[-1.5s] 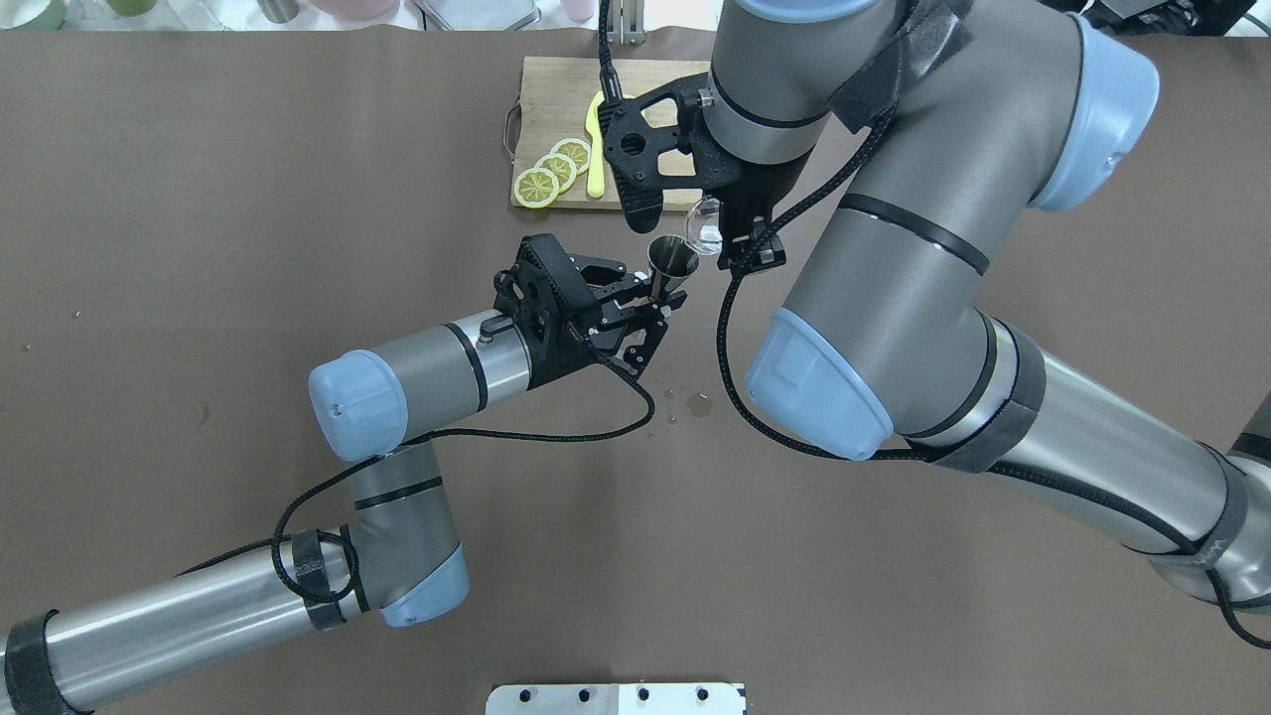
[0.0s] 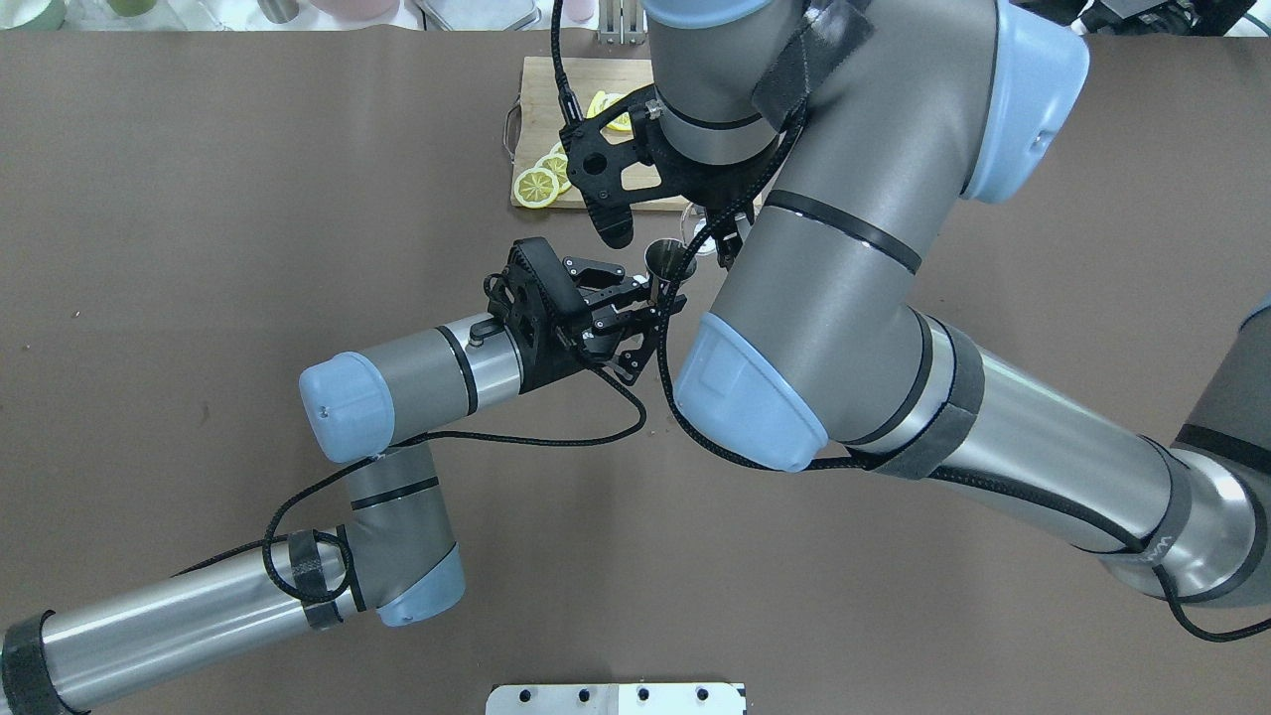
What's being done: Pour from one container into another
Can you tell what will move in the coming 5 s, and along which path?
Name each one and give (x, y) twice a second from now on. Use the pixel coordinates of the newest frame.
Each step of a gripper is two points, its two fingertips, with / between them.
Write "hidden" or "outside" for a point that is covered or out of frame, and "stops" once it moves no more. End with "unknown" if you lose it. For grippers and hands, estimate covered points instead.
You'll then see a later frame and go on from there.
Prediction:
robot's right gripper: (729, 259)/(707, 212) (733, 253)/(709, 207) (737, 257)/(712, 212) (733, 261)/(707, 217) (722, 262)/(695, 217) (706, 262)/(680, 218) (703, 261)/(677, 217) (696, 254)/(670, 211) (700, 249)/(673, 207) (702, 244)/(674, 202) (705, 240)/(676, 199)

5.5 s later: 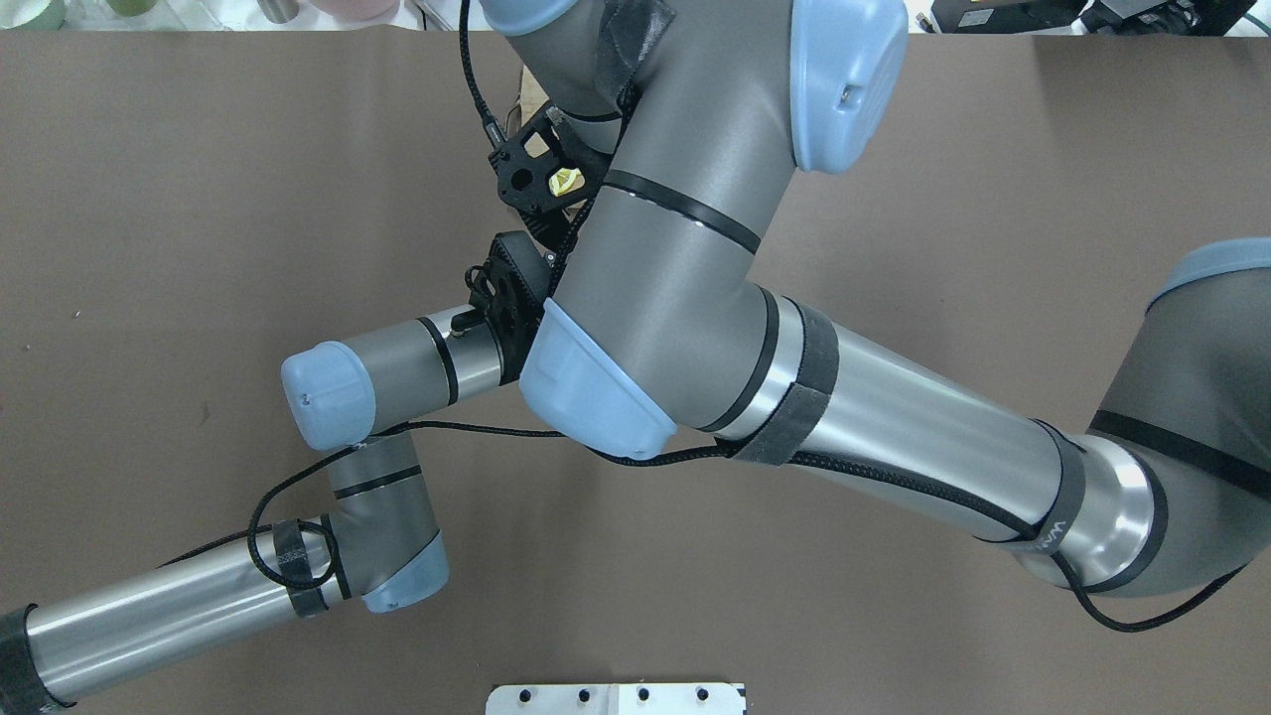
steel jigger: hidden hidden hidden hidden hidden (637, 269) (613, 242) (533, 241) (451, 226) (351, 242) (284, 266)
small clear glass: hidden hidden hidden hidden hidden (728, 199) (819, 150) (927, 120) (1010, 132) (1068, 135) (1077, 150)
robot's left gripper: (658, 278)/(668, 293) (657, 278)/(668, 293) (659, 279)/(669, 294) (660, 280)/(670, 295) (658, 282)/(669, 297) (647, 279)/(658, 294) (626, 251)/(637, 265) (552, 245)/(564, 258) (465, 217)/(480, 228) (378, 233)/(396, 242) (294, 261)/(314, 268)
robot's right gripper: (705, 236)/(676, 195) (704, 235)/(675, 194) (700, 239)/(670, 198) (693, 254)/(664, 213) (700, 251)/(671, 208) (751, 228)/(722, 183) (831, 189)/(806, 142) (925, 160)/(903, 111) (999, 170)/(978, 122) (1059, 162)/(1040, 116) (1070, 173)/(1052, 131)

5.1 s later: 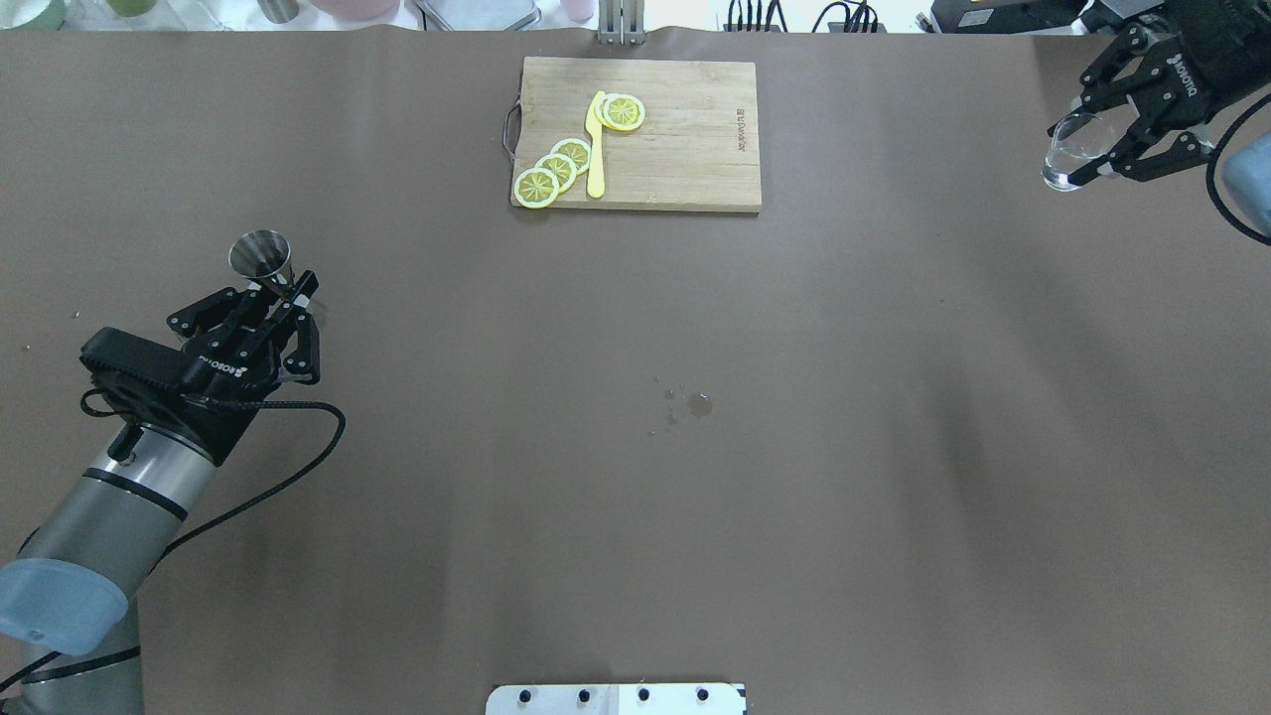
steel jigger: (272, 270) (229, 313) (210, 333) (199, 347) (228, 347) (281, 340) (307, 337) (331, 340) (349, 342) stops
small clear glass: (1078, 153) (1080, 164) (1084, 173) (1087, 181) (1103, 195) (1130, 216) (1142, 216) (1123, 208) (1084, 209) (1032, 219) (1007, 246)
robot's left gripper: (292, 265)/(312, 272) (253, 308)/(272, 313) (225, 331)/(242, 334) (214, 345)/(232, 347) (238, 346)/(255, 349) (296, 336)/(313, 340) (327, 333)/(344, 338) (349, 338)/(366, 344) (355, 338)/(371, 343) stops
robot's right gripper: (1069, 176)/(1052, 135) (1069, 188)/(1051, 149) (1072, 198)/(1054, 159) (1077, 205)/(1060, 167) (1090, 211)/(1075, 172) (1125, 246)/(1111, 205) (1123, 231)/(1117, 189) (1090, 225)/(1093, 185) (1061, 220)/(1069, 181) (1012, 230)/(1024, 193) (984, 257)/(997, 222)

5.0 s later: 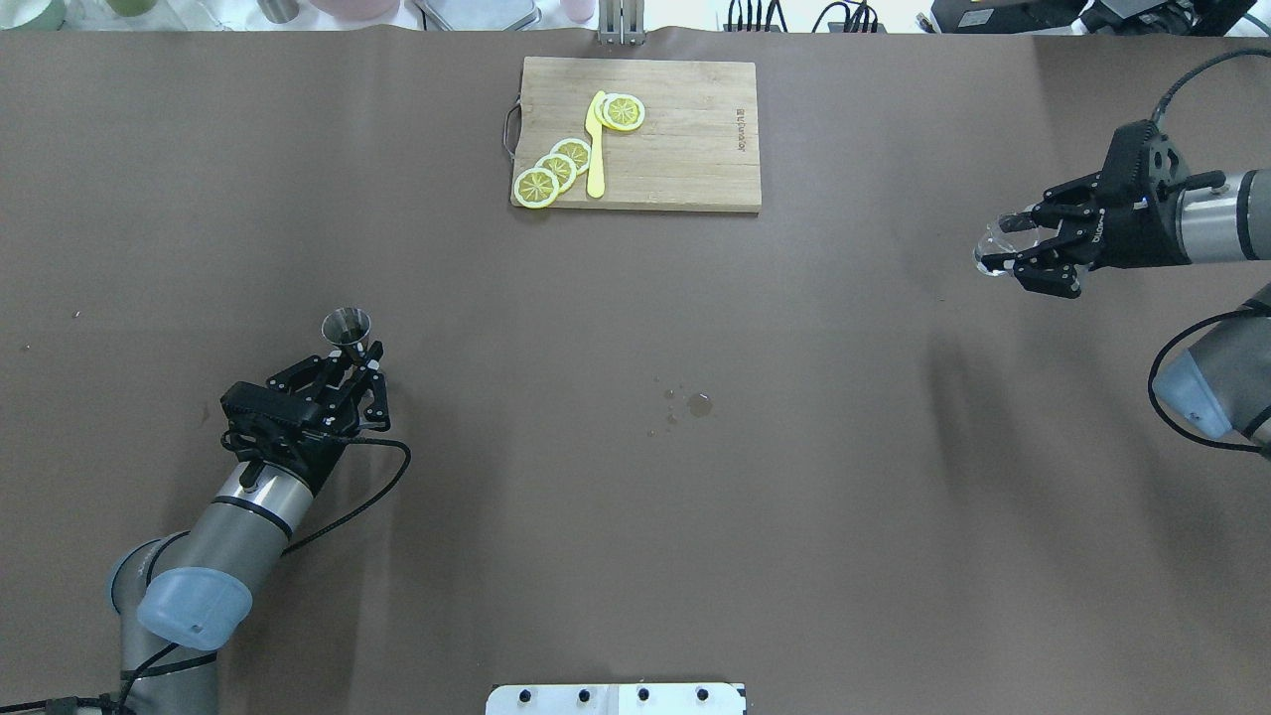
small clear glass: (1007, 244) (1010, 270) (1012, 287) (1004, 296) stops
robot's left gripper: (365, 339)/(381, 344) (362, 336)/(378, 341) (365, 334)/(381, 338) (366, 333)/(383, 337) (367, 334)/(383, 339) (366, 336)/(383, 341) (366, 337)/(385, 342) (361, 335)/(392, 345) (336, 336)/(407, 359) (341, 350)/(413, 375) (328, 392)/(401, 423)
robot's right gripper: (984, 255)/(997, 220) (989, 280)/(1002, 246) (992, 297)/(1004, 264) (984, 303)/(998, 271) (981, 309)/(994, 277) (980, 312)/(993, 279) (979, 312)/(992, 279) (978, 318)/(998, 270) (980, 321)/(1003, 262) (986, 301)/(1011, 240) (1029, 249)/(1059, 186)

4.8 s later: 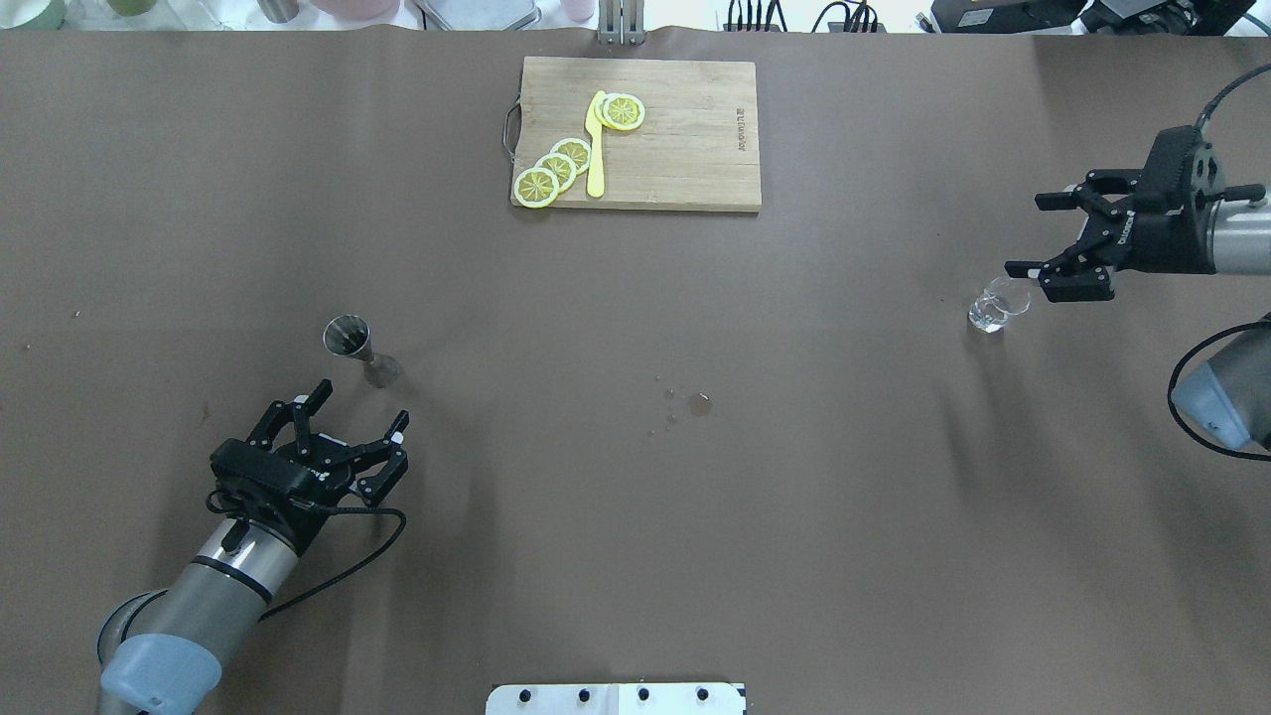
robot's left gripper: (339, 379)/(410, 407) (315, 410)/(387, 446) (308, 403)/(382, 448) (308, 344)/(380, 398) (299, 269)/(368, 320) (245, 249)/(315, 290) (188, 251)/(258, 289) (84, 278)/(159, 298) (13, 276)/(94, 286) outside outside
robot's right gripper: (1005, 266)/(1033, 203) (1098, 223)/(1137, 163) (1206, 194)/(1261, 155) outside outside outside outside outside outside outside outside

